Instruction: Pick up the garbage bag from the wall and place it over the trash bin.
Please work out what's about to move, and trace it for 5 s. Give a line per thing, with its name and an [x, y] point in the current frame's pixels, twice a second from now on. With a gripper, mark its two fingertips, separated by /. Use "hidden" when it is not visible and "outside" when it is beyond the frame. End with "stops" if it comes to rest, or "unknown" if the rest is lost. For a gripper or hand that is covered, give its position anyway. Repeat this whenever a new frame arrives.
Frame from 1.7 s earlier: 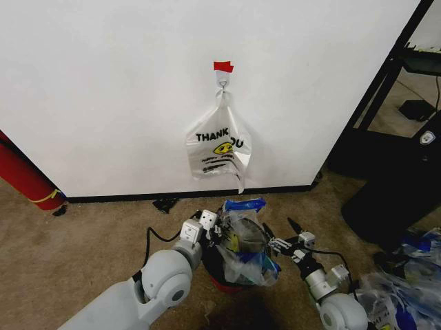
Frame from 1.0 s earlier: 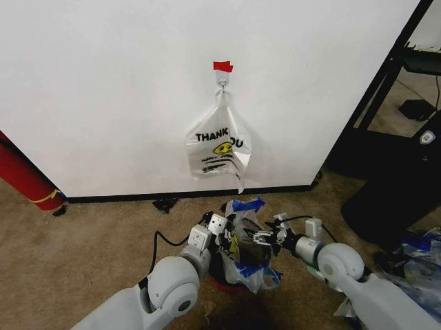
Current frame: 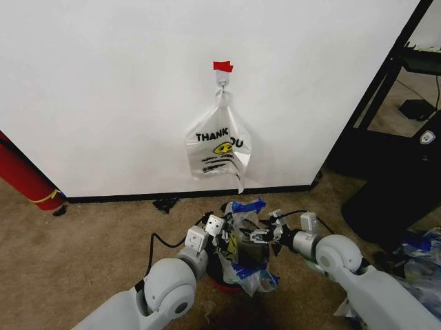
clear garbage bag with blue handles: [247, 247] [246, 247] [246, 247] [248, 246] [251, 241] [253, 230] [250, 221] [250, 216] [254, 216] [259, 216] [252, 226]
red trash bin with black rim: [235, 255] [235, 255] [235, 255] [236, 254] [238, 250] [247, 237] [251, 228] [253, 223] [259, 222] [265, 220] [256, 227]
robot's left gripper: [227, 224]/[227, 224] [226, 225]/[226, 226] [224, 227]/[224, 227] [224, 229]/[224, 229] [224, 231]/[224, 231] [214, 217]/[214, 217] [204, 207]/[204, 207] [205, 201]/[212, 204] [198, 196]/[219, 210] [199, 194]/[226, 217] [218, 190]/[241, 216]
robot's right gripper: [259, 222]/[242, 229] [261, 237]/[243, 245] [261, 241]/[248, 246] [255, 240]/[252, 241] [254, 243]/[254, 243] [270, 223]/[270, 223] [276, 216]/[276, 216] [276, 211]/[276, 211] [283, 210]/[283, 210] [290, 209]/[290, 209] [278, 209]/[278, 209]

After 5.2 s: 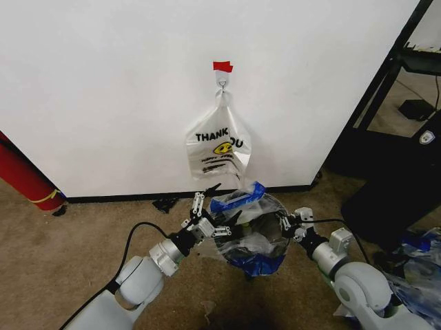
clear garbage bag with blue handles: [247, 230] [247, 230] [246, 230] [243, 230] [242, 229] [244, 225] [250, 216] [256, 206] [258, 202] stops
red trash bin with black rim: [251, 230] [250, 229] [250, 230] [248, 230] [246, 225] [247, 219] [252, 211] [257, 203] [258, 200] stops
robot's left gripper: [220, 186]/[239, 210] [222, 183]/[233, 194] [227, 189]/[227, 189] [219, 183]/[219, 183] [212, 190]/[212, 190] [200, 180]/[207, 185] [186, 194]/[208, 199] [216, 235]/[241, 244] [231, 239]/[253, 247] [240, 235]/[255, 240] [248, 237]/[248, 237]
robot's right gripper: [273, 208]/[273, 209] [271, 208]/[271, 208] [271, 210]/[271, 210] [268, 209]/[268, 209] [270, 204]/[269, 204] [273, 206]/[273, 206] [285, 204]/[284, 204] [287, 197]/[287, 197] [286, 196]/[286, 196] stops

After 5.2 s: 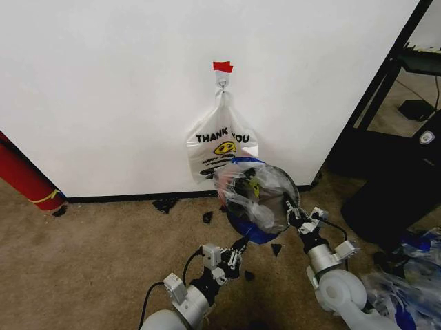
clear garbage bag with blue handles: [256, 199] [258, 196] [257, 197] [253, 200] [254, 200] [242, 214] [236, 217] [228, 218] [224, 219] [220, 220] [216, 223]
red trash bin with black rim: [256, 198] [258, 196] [255, 197] [251, 200] [252, 200] [243, 212] [236, 214] [228, 215] [224, 217] [220, 220] [217, 223]
robot's left gripper: [248, 238]/[248, 238] [238, 237]/[238, 237] [228, 232]/[229, 232] [219, 231]/[219, 231] [191, 236]/[203, 242] [189, 199]/[218, 208] [227, 220]/[239, 228] [228, 229]/[228, 229] [234, 228]/[234, 228] [230, 225]/[230, 225] [219, 220]/[219, 220]
robot's right gripper: [285, 195]/[285, 195] [286, 193]/[286, 193] [284, 194]/[284, 194] [277, 200]/[277, 200] [279, 198]/[279, 198] [268, 209]/[268, 209] [263, 210]/[263, 210] [255, 209]/[254, 209] [250, 208]/[250, 208] [245, 209]/[245, 210] [243, 211]/[243, 211]

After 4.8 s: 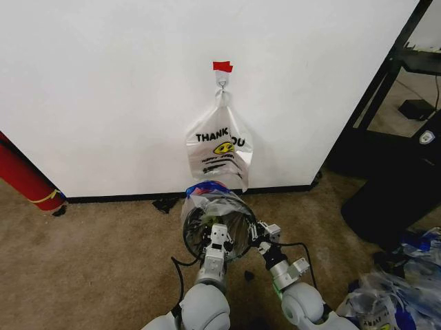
clear garbage bag with blue handles: [218, 221] [214, 225] [211, 227] [208, 231] [207, 232] [209, 230] [202, 237] [199, 239] [207, 234] [211, 231] [205, 235]
red trash bin with black rim: [218, 221] [215, 225] [212, 227] [209, 230] [207, 231] [210, 229] [203, 236] [201, 237] [209, 230] [213, 227] [207, 230]
robot's left gripper: [222, 221]/[222, 221] [214, 219]/[214, 219] [209, 217]/[210, 217] [205, 210]/[205, 210] [203, 205]/[203, 205] [209, 212]/[209, 213] [199, 204]/[199, 204] [199, 208]/[200, 208] [206, 216]/[206, 216] [213, 224]/[213, 224] [209, 217]/[209, 217]
robot's right gripper: [245, 211]/[244, 211] [242, 214]/[242, 214] [240, 216]/[240, 216] [237, 219]/[237, 219] [234, 222]/[234, 222] [239, 217]/[239, 217] [232, 224]/[232, 224] [230, 226]/[230, 226] [237, 219]/[237, 219] [240, 216]/[240, 216] [235, 220]/[235, 220]

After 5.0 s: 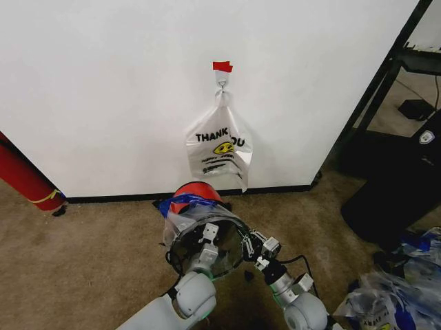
clear garbage bag with blue handles: [205, 235] [203, 234] [215, 223] [233, 216] [233, 228] [232, 236] [231, 241] [232, 233] [236, 224] [240, 215] [245, 207]
red trash bin with black rim: [207, 230] [207, 229] [216, 221] [231, 216] [231, 227] [230, 232] [227, 237] [230, 231] [234, 223] [238, 217] [242, 209]
robot's left gripper: [209, 217]/[209, 217] [200, 209]/[200, 209] [224, 225]/[224, 225] [220, 204]/[228, 209] [199, 172]/[218, 189] [196, 174]/[215, 196] [194, 175]/[211, 197] [198, 172]/[217, 195] [179, 158]/[204, 173] [155, 175]/[183, 186] [186, 212]/[206, 233]
robot's right gripper: [235, 220]/[235, 220] [234, 221]/[233, 221] [243, 212]/[243, 212] [258, 209]/[258, 209] [260, 216]/[260, 216] [260, 218]/[260, 218] [255, 222]/[255, 222] [259, 216]/[259, 216] [257, 216]/[257, 216] [265, 212]/[265, 212] [270, 206]/[270, 206]

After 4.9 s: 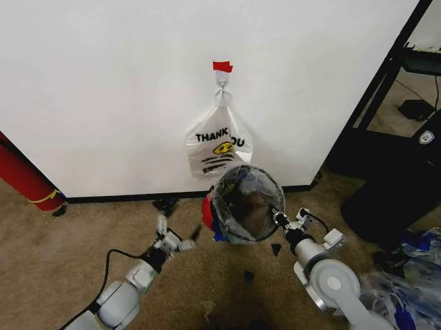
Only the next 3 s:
clear garbage bag with blue handles: [247, 204] [239, 220] [242, 231] [241, 235] [239, 231] stops
red trash bin with black rim: [243, 206] [237, 221] [241, 235] [240, 237] [239, 234] stops
robot's left gripper: [174, 203]/[196, 220] [168, 209]/[183, 228] [152, 206]/[168, 223] [158, 209]/[175, 226] [158, 210]/[175, 227] [158, 210]/[174, 227] [141, 165]/[171, 173]
robot's right gripper: [270, 206]/[270, 206] [261, 218]/[261, 218] [268, 233]/[268, 233] [266, 235]/[265, 235] [266, 234]/[263, 232] [269, 238]/[256, 230] [293, 187]/[264, 189]

